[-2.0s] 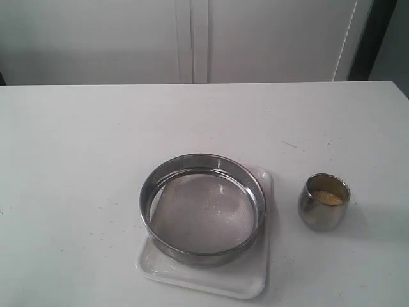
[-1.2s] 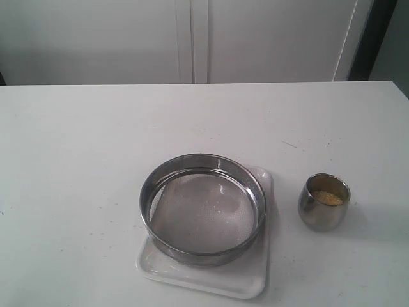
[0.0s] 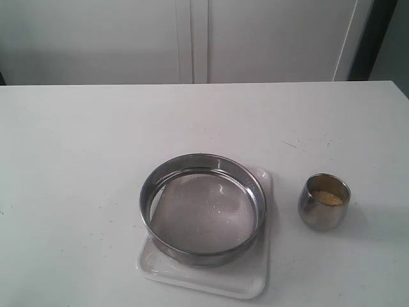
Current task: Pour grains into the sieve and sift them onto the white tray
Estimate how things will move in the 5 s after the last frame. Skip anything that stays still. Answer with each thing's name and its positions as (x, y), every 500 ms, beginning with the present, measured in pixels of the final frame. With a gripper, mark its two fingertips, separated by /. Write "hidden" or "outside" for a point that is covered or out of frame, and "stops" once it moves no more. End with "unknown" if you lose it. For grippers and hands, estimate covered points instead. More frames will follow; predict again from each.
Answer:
robot's right gripper: outside outside outside outside outside (405, 168)/(405, 168) (365, 207)/(365, 207) (327, 215)/(381, 205) (318, 218)/(377, 205) (317, 218)/(376, 206) (304, 214)/(359, 197)

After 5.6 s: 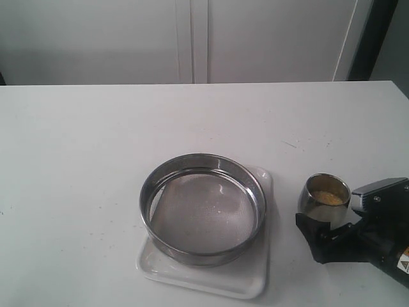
small steel cup: (324, 202) (324, 202) (324, 202) (323, 201) (321, 196) (318, 194) (315, 188) (319, 170) (332, 152) (343, 149) (346, 143)
robot's right gripper: (299, 219)/(352, 203) (295, 212)/(346, 198) (292, 208)/(342, 194) (291, 212)/(339, 200) (288, 206)/(333, 194) (290, 205)/(325, 194) (285, 208)/(319, 195) (288, 177)/(324, 166) (300, 163)/(339, 153) (312, 164)/(354, 155) (323, 165)/(368, 159)

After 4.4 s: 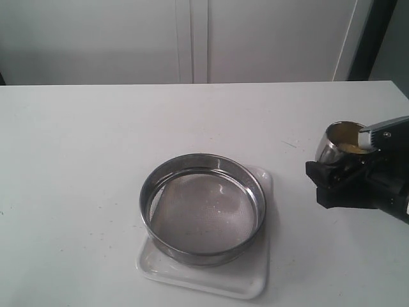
small steel cup: (342, 150) (346, 144) (349, 138) (349, 132) (346, 127) (342, 124) (326, 122) (292, 126) (262, 142) (250, 158) (241, 169)
robot's right gripper: (310, 166)/(352, 155) (321, 167)/(365, 160) (319, 163)/(363, 155) (314, 151)/(357, 138) (308, 148)/(350, 135) (307, 147)/(349, 135) (284, 153)/(327, 135) (259, 154)/(302, 129) (232, 165)/(272, 137) (229, 171)/(265, 139) (236, 188)/(264, 150)

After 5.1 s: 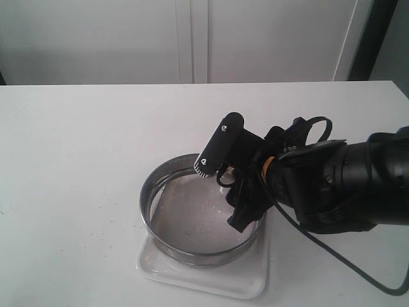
small steel cup: (240, 171) (241, 171) (237, 158) (239, 159) (242, 162) (244, 168) (241, 168) (238, 169) (233, 166) (231, 163) (228, 161)
robot's right gripper: (239, 190)/(265, 151) (240, 189)/(265, 149) (238, 182)/(256, 140) (244, 178)/(257, 135) (246, 187)/(253, 143) (252, 187)/(255, 143) (255, 187)/(251, 142) (252, 182)/(240, 139) (251, 173)/(232, 133) (251, 172)/(227, 135) (250, 163)/(219, 132)

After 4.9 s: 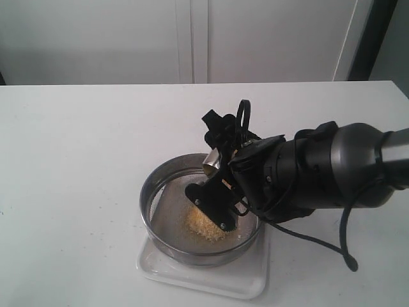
small steel cup: (229, 162) (223, 160) (217, 158) (219, 152) (218, 149) (215, 149) (210, 152) (208, 161) (203, 171) (187, 168) (188, 137)
robot's right gripper: (252, 167)/(222, 134) (247, 157)/(215, 127) (239, 154)/(205, 127) (246, 141)/(208, 117) (242, 145)/(206, 119) (238, 148)/(203, 119) (232, 153)/(199, 123) (223, 167)/(207, 125) (207, 191)/(209, 145) (176, 189)/(196, 145) (172, 164)/(203, 129)

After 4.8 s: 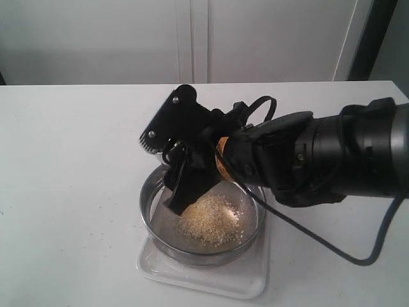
small steel cup: (181, 144) (199, 126) (213, 119) (241, 123) (272, 127) (311, 134) (339, 125) (340, 129) (345, 139) (353, 156) (359, 161)
robot's right gripper: (167, 174)/(196, 135) (179, 155)/(213, 126) (190, 148)/(224, 121) (211, 152)/(248, 130) (240, 152)/(279, 133) (280, 153)/(324, 143) (310, 139)/(359, 133) (323, 145)/(369, 142) (328, 149)/(368, 146) (328, 167)/(366, 163) (341, 172)/(381, 171)

